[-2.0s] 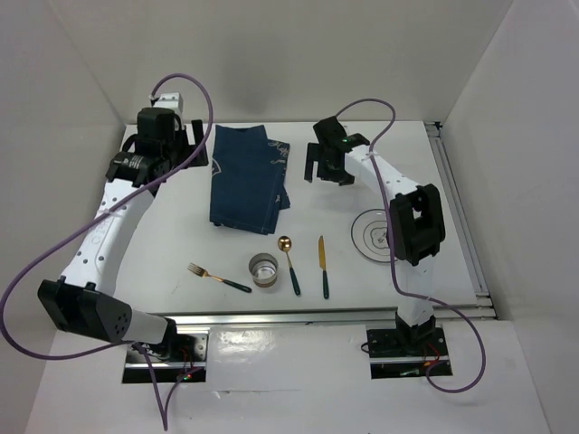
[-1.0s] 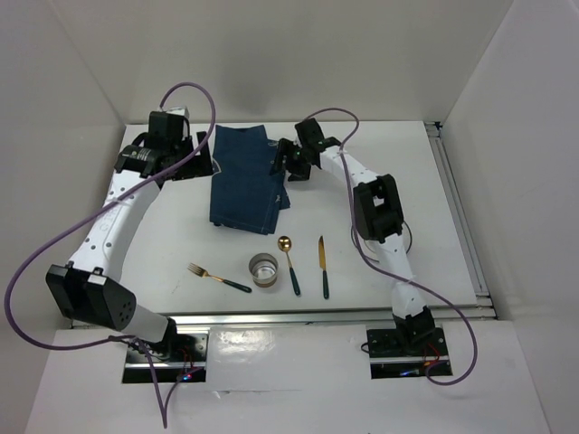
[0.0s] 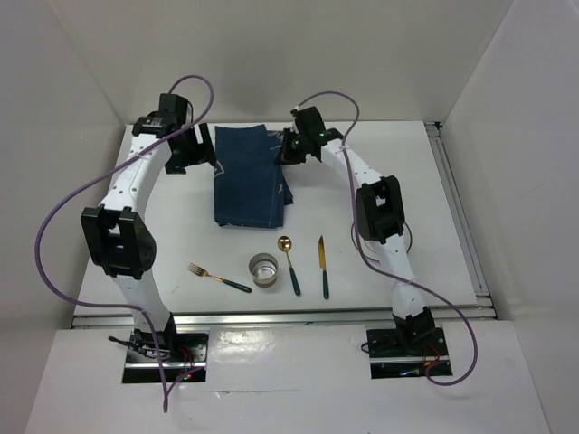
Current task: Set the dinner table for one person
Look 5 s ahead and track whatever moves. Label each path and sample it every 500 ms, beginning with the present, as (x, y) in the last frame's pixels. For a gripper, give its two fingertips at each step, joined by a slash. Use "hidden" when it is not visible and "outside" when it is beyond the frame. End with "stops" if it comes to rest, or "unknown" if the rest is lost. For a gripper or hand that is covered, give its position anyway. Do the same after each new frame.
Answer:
navy whale placemat: (251, 177) (287, 182) (281, 188) (260, 195) (249, 199) (249, 199) (251, 195) (268, 188) (275, 196) stops
robot's left gripper: (186, 171)/(214, 163) (207, 159)/(227, 145) (228, 165)/(243, 148) (161, 168)/(174, 146) (159, 185)/(176, 166) (168, 215)/(186, 197) (184, 207)/(184, 207) (205, 179)/(205, 179) (210, 177)/(221, 169) (216, 203)/(216, 203) (216, 216)/(216, 216)
robot's right gripper: (277, 162)/(277, 162) (293, 151)/(293, 151) (270, 151)/(270, 151) (187, 227)/(198, 201) (299, 150)/(322, 149) (318, 176)/(342, 178) (310, 181)/(323, 182) (323, 197)/(323, 197) (329, 216)/(329, 216) (331, 194)/(332, 195) (335, 202)/(337, 202)

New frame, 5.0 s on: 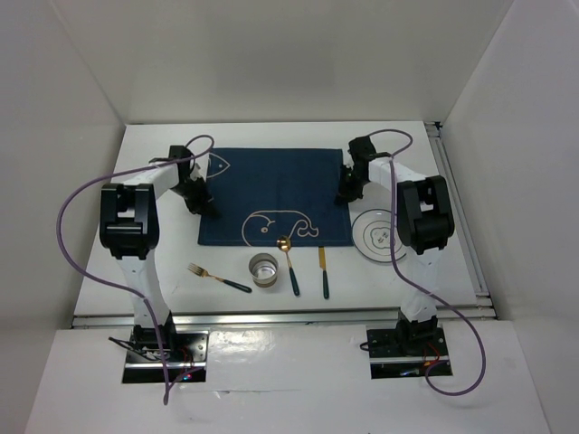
metal cup: (263, 269) (263, 269) (263, 269) (263, 269) (257, 258) (300, 163) (322, 161) stops
gold fork with green handle: (220, 278) (220, 278) (220, 278) (220, 278) (220, 278) (220, 278) (220, 278) (220, 278) (220, 277) (224, 267) (220, 228)
robot's left gripper: (216, 216)/(216, 216) (211, 217)/(212, 217) (219, 187)/(231, 184) (194, 197)/(211, 191) (186, 201)/(200, 196) (183, 211)/(199, 206) (202, 253)/(226, 246) (207, 276)/(232, 266) (229, 290)/(248, 278) (238, 285)/(242, 282) (225, 246)/(230, 244)
robot's right gripper: (335, 202)/(337, 202) (334, 199)/(340, 201) (347, 189)/(370, 196) (265, 261)/(288, 253) (270, 254)/(270, 254) (313, 163)/(313, 163) (336, 163)/(336, 163) (321, 158)/(344, 163) (334, 142)/(361, 149) (341, 169)/(368, 176) (344, 193)/(371, 197)

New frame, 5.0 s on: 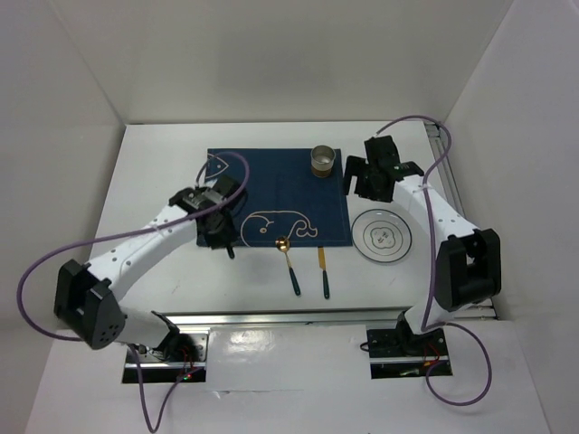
gold fork with green handle: (220, 229) (230, 195) (222, 196) stops
gold knife with green handle: (323, 268) (323, 268) (323, 268) (323, 268) (324, 269) (327, 255) (325, 213) stops
robot's left gripper: (225, 245)/(231, 244) (222, 211)/(227, 212) (219, 209)/(224, 209) (213, 211)/(230, 212) (207, 188)/(230, 187) (202, 174)/(226, 172) (201, 176)/(225, 174) (203, 180)/(227, 178) (207, 188)/(231, 186) (214, 192)/(237, 190) (222, 194)/(244, 192)
robot's right gripper: (344, 193)/(371, 197) (325, 228)/(354, 229) (326, 257)/(354, 260) (318, 270)/(345, 271) (324, 285)/(328, 285) (329, 283)/(332, 284) (328, 227)/(332, 227) (323, 224)/(332, 224) (347, 212)/(365, 218) (381, 243)/(395, 268) (377, 244)/(385, 266)

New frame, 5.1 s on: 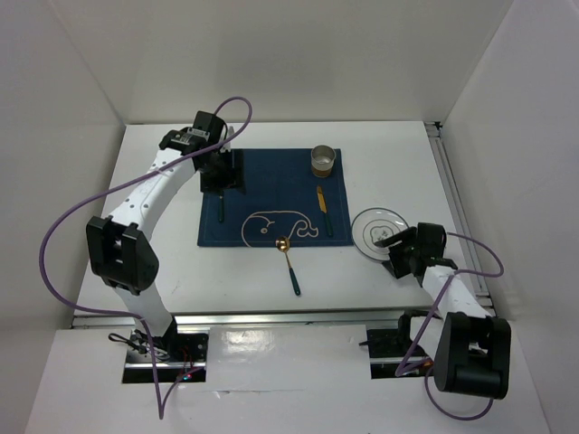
white patterned plate: (381, 235) (384, 220) (313, 178) (265, 191) (265, 199) stops
gold spoon with green handle: (289, 265) (289, 265) (289, 265) (289, 265) (289, 265) (289, 265) (289, 265) (304, 247) (319, 196) (310, 197) (313, 202)
robot's left gripper: (223, 194)/(245, 191) (220, 192)/(242, 190) (208, 183)/(232, 180) (193, 181)/(217, 174) (192, 205)/(216, 199) (195, 210)/(218, 203) (193, 206)/(216, 200) (187, 193)/(211, 186) (191, 182)/(214, 175) stops
robot's right gripper: (377, 243)/(384, 262) (394, 239)/(394, 239) (346, 187)/(346, 187) (288, 198)/(288, 198) (279, 197)/(293, 208) (273, 228)/(297, 228) (289, 284)/(301, 281) (303, 271)/(308, 270) (317, 213)/(322, 214) (309, 214)/(313, 215) (305, 217)/(316, 219)

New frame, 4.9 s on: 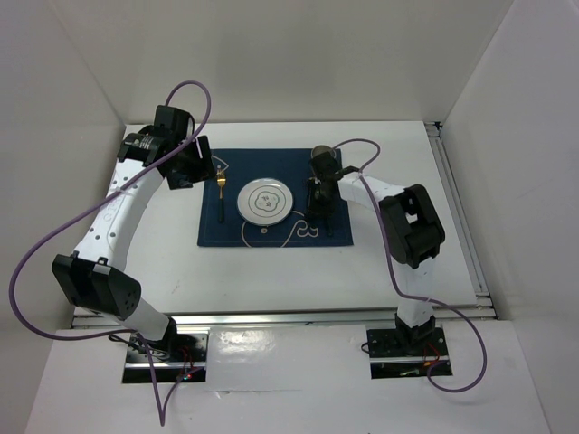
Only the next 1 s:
robot's right gripper: (305, 217)/(316, 219) (304, 201)/(329, 205) (367, 186)/(396, 199)

